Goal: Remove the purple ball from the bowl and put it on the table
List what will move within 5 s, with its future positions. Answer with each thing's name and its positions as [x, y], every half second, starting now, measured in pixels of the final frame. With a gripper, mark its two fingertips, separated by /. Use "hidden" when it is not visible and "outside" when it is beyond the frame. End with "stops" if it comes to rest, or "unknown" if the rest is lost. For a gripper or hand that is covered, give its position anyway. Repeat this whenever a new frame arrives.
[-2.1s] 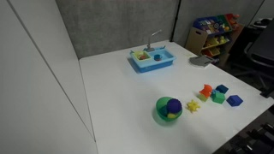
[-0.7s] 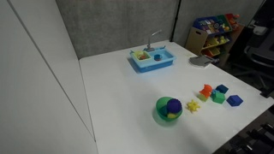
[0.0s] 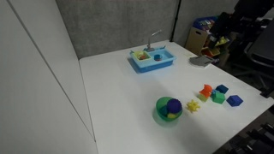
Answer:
gripper: [230, 51]/[211, 49] [221, 58]/[204, 55] [216, 66]/[200, 64] [214, 71]/[198, 70] [206, 85]/[190, 86] [198, 95]/[185, 99] [190, 100]/[179, 106] [189, 100]/[178, 106] [186, 99]/[176, 106] [182, 100]/[172, 108] [179, 102]/[172, 108]

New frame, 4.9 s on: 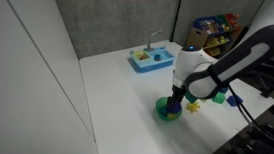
purple spiky ball: [174, 107] [172, 104] [170, 96] [175, 82] [185, 81] [191, 89] [192, 92] [189, 83] [181, 75] [172, 68] [172, 68]
gripper: [180, 102]/[172, 108] [177, 102]/[171, 108] [174, 94]/[168, 98] [180, 79]/[173, 82] [190, 77]/[183, 79] [196, 87]/[189, 89] [198, 92]/[190, 94] [196, 92]/[185, 95] [195, 93]/[183, 96] [200, 86]/[187, 89] [212, 73]/[197, 77]

